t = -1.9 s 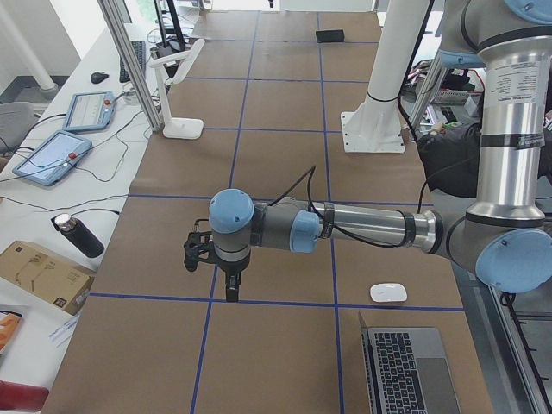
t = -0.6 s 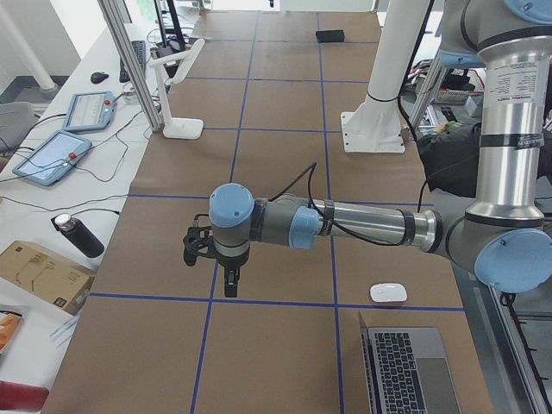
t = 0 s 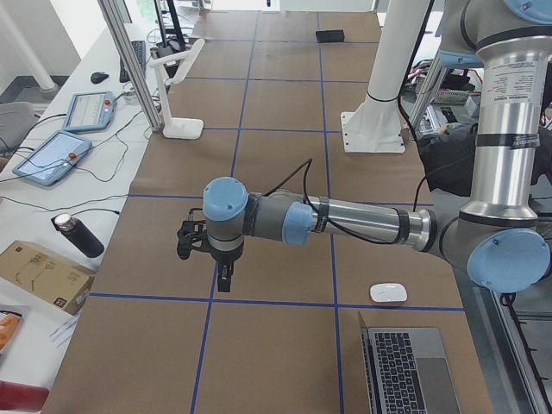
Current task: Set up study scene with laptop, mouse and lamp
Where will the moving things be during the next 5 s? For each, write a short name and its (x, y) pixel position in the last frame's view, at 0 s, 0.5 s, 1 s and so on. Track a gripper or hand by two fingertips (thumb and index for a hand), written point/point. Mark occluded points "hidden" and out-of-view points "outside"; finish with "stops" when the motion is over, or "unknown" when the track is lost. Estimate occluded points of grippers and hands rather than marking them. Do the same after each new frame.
seated person's hand: outside outside outside outside outside outside outside (453, 121)/(452, 115) (451, 122)/(450, 116) (448, 125)/(446, 119) (444, 127)/(442, 122)
robot's left gripper: (225, 286)/(229, 255) (233, 298)/(234, 266) (265, 341)/(254, 305) (329, 381)/(296, 351) (370, 372)/(331, 358) (386, 371)/(347, 363) (392, 373)/(354, 366) (393, 376)/(355, 370) (393, 383)/(355, 376) (393, 384)/(356, 377) (381, 382)/(366, 379)

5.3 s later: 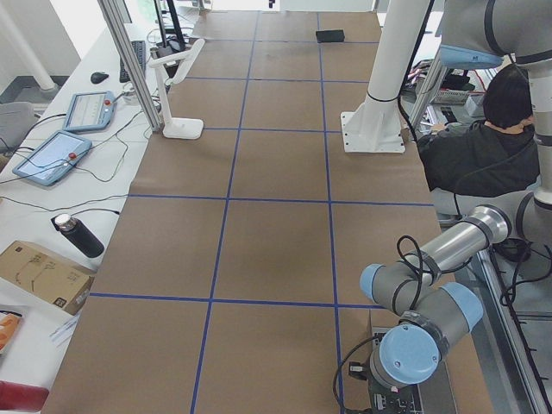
open grey laptop: (408, 373) (391, 371) (375, 370) (352, 362) (323, 349) (293, 299) (263, 243) (254, 206) (259, 181) (264, 157) (266, 143)
robot's left gripper: (374, 379)/(370, 378) (371, 368)/(369, 367) (357, 348)/(355, 348) (330, 338)/(328, 338) (300, 318)/(297, 318) (255, 267)/(253, 266) (229, 207)/(227, 207) (226, 159)/(224, 159) (236, 136)/(235, 136) (241, 120)/(239, 120) (235, 108)/(234, 108)
robot's right gripper: (271, 9)/(273, 5) (271, 9)/(273, 5) (272, 9)/(274, 5) (275, 8)/(277, 3) (281, 6)/(284, 2) stops

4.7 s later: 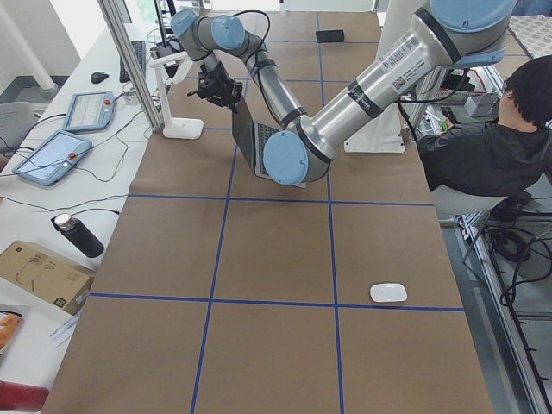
open grey laptop: (266, 146) (266, 141) (269, 143) (267, 147) (264, 150) (261, 153) (259, 155) (259, 157) stops
seated person's hand: outside outside outside outside outside outside outside (450, 129)/(443, 126) (457, 120)/(451, 116) (466, 108)/(460, 103) (472, 100)/(467, 94)
robot's left gripper: (237, 113)/(236, 113) (238, 108)/(237, 108) (244, 113)/(243, 113) (241, 117)/(240, 117) (236, 124)/(235, 124) (231, 129)/(230, 130) (230, 134)/(229, 135) (229, 135)/(228, 135) (230, 135)/(227, 135) (236, 132)/(219, 136) (230, 123)/(209, 126)

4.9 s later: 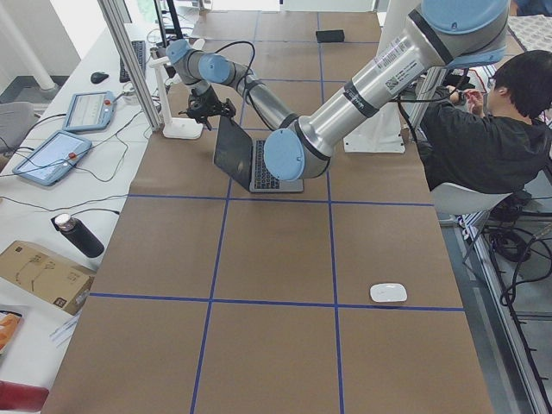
seated person's hand: (472, 100)/(467, 94) (471, 101)/(467, 95) (473, 101)/(469, 95) (477, 102)/(472, 96) (476, 102)/(472, 97) (476, 103)/(471, 98) (475, 103)/(471, 98) (475, 103)/(470, 99) (474, 103)/(470, 99) (464, 111)/(460, 106) (453, 118)/(450, 114)
robot's left gripper: (233, 125)/(213, 130) (230, 122)/(207, 122) (237, 126)/(213, 120) (236, 129)/(215, 118) (236, 125)/(216, 112) (240, 125)/(222, 112) (240, 124)/(223, 111) (242, 123)/(224, 110) (244, 122)/(226, 109) stops
robot's right gripper: (281, 5)/(284, 1) (281, 5)/(283, 0) (282, 5)/outside (293, 11)/(290, 6) (305, 17)/(302, 15) (304, 23)/(299, 22) (307, 29)/(300, 28) (312, 31)/(304, 31) (315, 34)/(307, 34) (317, 36)/(310, 36) (320, 36)/(312, 37)

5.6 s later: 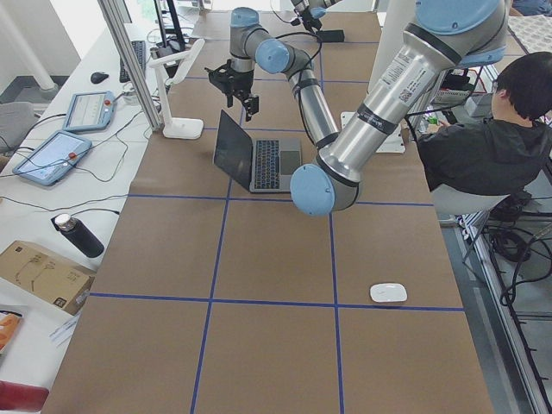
black mouse pad: (329, 36) (331, 36) (332, 36) (333, 36) (334, 36) (335, 36) (332, 35) (329, 34) (325, 32) (317, 31) (309, 31)
robot's left gripper: (247, 121)/(231, 108) (248, 122)/(232, 109) (249, 122)/(233, 109) (250, 122)/(234, 109) (250, 123)/(234, 110) (251, 123)/(235, 110) (251, 123)/(235, 110) (251, 123)/(235, 110) (251, 124)/(235, 111) (259, 128)/(245, 114) (267, 146)/(258, 131)
robot's right gripper: (322, 36)/(314, 37) (325, 35)/(317, 36) (327, 34)/(319, 36) (328, 34)/(321, 36) (329, 34)/(321, 36) (330, 34)/(323, 37) (328, 36)/(328, 36) (326, 34)/(326, 34) (324, 28)/(324, 28) (317, 25)/(317, 25) (310, 22)/(310, 22)

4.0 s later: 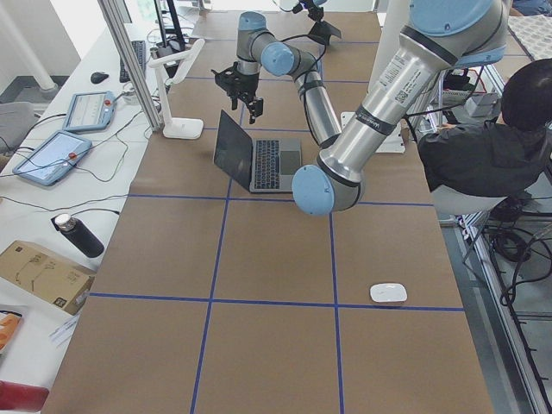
black mouse pad: (324, 32) (316, 31) (308, 31) (302, 38) (298, 55) (297, 68) (297, 79) (294, 88) (289, 96) hidden hidden
robot's left gripper: (251, 124)/(235, 111) (259, 128)/(245, 115) (268, 147)/(259, 133) (271, 169)/(267, 154) (269, 181)/(268, 166) (264, 190)/(265, 174) (261, 193)/(262, 177) (260, 195)/(261, 179) stops
robot's right gripper: (324, 27)/(323, 28) (317, 24)/(317, 24) (309, 22)/(309, 22) (299, 28)/(299, 28) (296, 46)/(296, 46) (292, 66)/(292, 66) (293, 76)/(293, 76) (294, 84)/(294, 84) (288, 92)/(288, 92) (281, 99)/(281, 99) (275, 103)/(275, 103)

